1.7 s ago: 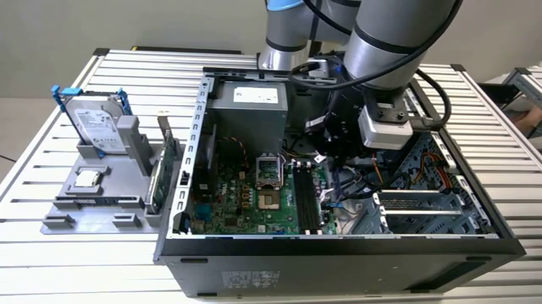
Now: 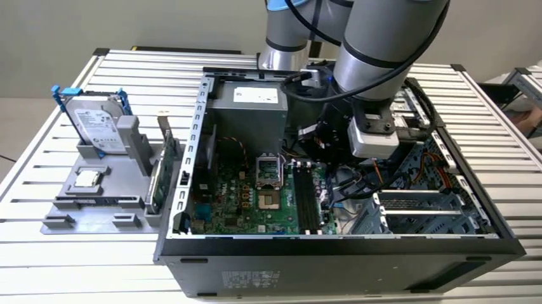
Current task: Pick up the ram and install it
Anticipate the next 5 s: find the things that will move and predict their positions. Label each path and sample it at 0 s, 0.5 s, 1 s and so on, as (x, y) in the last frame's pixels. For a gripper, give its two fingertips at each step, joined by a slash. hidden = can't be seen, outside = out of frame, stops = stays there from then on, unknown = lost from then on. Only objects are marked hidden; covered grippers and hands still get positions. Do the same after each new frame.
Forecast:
RAM stick: (329, 182) (328, 184) (327, 185) (327, 186) (326, 187) (325, 188) (325, 189) (324, 190) (323, 191) stops
gripper: (328, 173)/(328, 173) (327, 176)/(327, 176) (325, 178)/(325, 178) (324, 180)/(324, 180) (323, 182)/(323, 182) (323, 182)/(323, 182) (323, 183)/(323, 183) (322, 185)/(322, 185) (321, 186)/(321, 186) (320, 188)/(320, 188) (319, 190)/(319, 190)

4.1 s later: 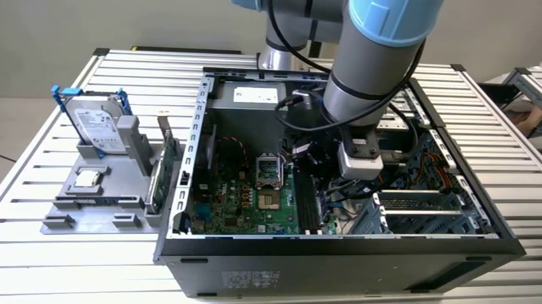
RAM stick: (323, 192) (322, 193) (321, 195) (320, 197) (319, 199) stops

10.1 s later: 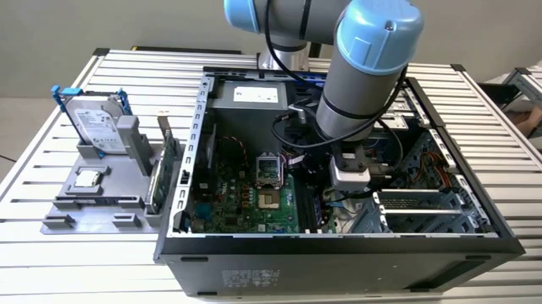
gripper: (316, 194)/(316, 194) (316, 194)/(316, 194) (316, 194)/(316, 194) (294, 189)/(340, 191) (294, 189)/(341, 191) (295, 186)/(342, 188) (296, 182)/(344, 184) (297, 180)/(345, 182) (319, 185)/(319, 185) stops

